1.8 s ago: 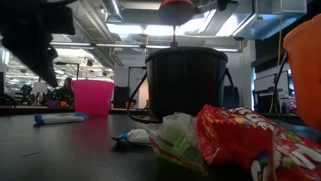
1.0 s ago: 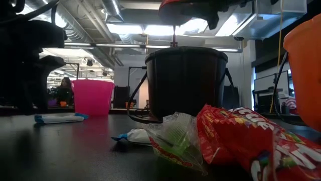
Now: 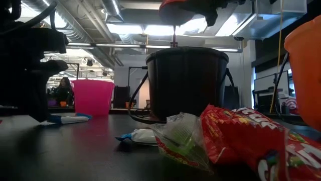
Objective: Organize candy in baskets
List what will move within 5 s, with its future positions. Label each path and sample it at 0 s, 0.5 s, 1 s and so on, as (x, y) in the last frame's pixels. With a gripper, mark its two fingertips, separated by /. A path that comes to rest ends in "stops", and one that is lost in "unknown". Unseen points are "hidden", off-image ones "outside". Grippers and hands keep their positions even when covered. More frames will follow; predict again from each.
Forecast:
white and blue candy bar: (69, 119) (72, 119) (75, 119) (81, 105) (94, 69) (107, 33) (115, 20) (124, 8) (137, 3) (140, 5) (142, 4)
left gripper: (41, 122)/(48, 119) (48, 124)/(59, 119) (55, 126)/(70, 119) (67, 106)/(82, 99) (86, 54)/(98, 50) (104, 3)/(113, 2) outside outside outside outside outside
right gripper: (177, 5)/(183, 8) (177, 5)/(183, 7) (177, 5)/(183, 7) (175, 5)/(181, 7) (172, 5)/(177, 8) (168, 5)/(174, 9) (151, 4)/(157, 7) (135, 3)/(140, 5) (141, 1)/(146, 3) (145, 1)/(150, 3) (145, 1)/(150, 3)

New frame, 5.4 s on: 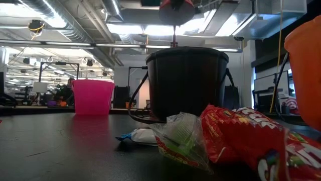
left gripper: outside outside outside outside outside outside outside (163, 10)/(168, 5) (211, 103)/(216, 96) (213, 120)/(219, 111) (209, 116)/(220, 107)

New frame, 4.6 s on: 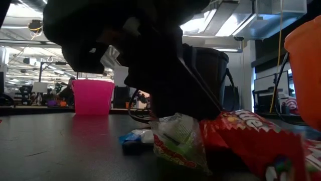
red Skittles packet: (242, 132) (242, 131) (251, 131) (251, 131) (251, 131) (251, 131) (248, 132) (243, 132) (227, 97) (212, 61) (197, 25)
white and blue candy bar: (296, 136) (296, 136) (296, 136) (296, 136) (296, 136) (296, 136) (295, 136) (292, 136) (290, 136) (289, 136) (287, 136)
left gripper: (213, 123)/(220, 115) (208, 115)/(220, 105) (206, 126)/(214, 120) (208, 128)/(217, 122) (198, 85)/(203, 80) outside outside outside outside outside outside
right gripper: outside outside outside outside outside outside (231, 53)/(251, 59) (235, 121)/(292, 132) (222, 90)/(263, 98) (209, 59)/(235, 64) (197, 28)/(207, 30)

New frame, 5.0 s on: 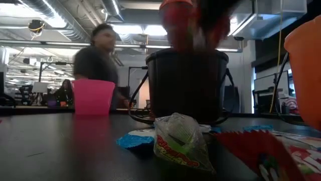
red Skittles packet: (197, 25) hidden hidden (196, 20) (192, 40) hidden hidden hidden hidden hidden hidden
right gripper: (197, 28)/(207, 30) outside outside (193, 15)/(198, 18) (190, 35)/(195, 38) (193, 30)/(197, 36) (196, 9)/(209, 9) outside outside outside (280, 59)/(288, 55)

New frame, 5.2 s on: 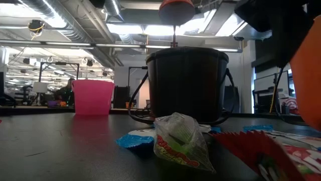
white and blue candy bar: (287, 136) (287, 136) (287, 136) (282, 136) (277, 137) (278, 137) (278, 137) hidden hidden hidden hidden
right gripper: (280, 67)/(287, 61) (259, 102)/(312, 112) (251, 99)/(299, 113) (247, 112)/(301, 128) (244, 125)/(302, 144) (242, 136)/(296, 147) (252, 137)/(291, 147) outside outside outside outside

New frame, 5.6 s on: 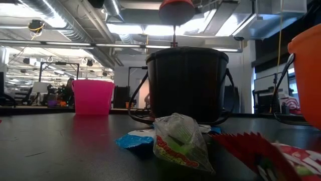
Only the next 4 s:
green Ring Pop in clear wrapper: (181, 142) (181, 142) (181, 142) (181, 142) (181, 142) (181, 141) (182, 141) (195, 86) (152, 24)
red Skittles packet: (275, 157) (275, 157) (275, 157) (275, 157) (275, 157) (275, 157) (275, 157) (286, 157) (291, 157)
left gripper: outside outside outside (203, 70)/(215, 63) (193, 92)/(208, 81) (181, 119)/(200, 103) (169, 145)/(192, 125) (180, 84)/(198, 74) outside

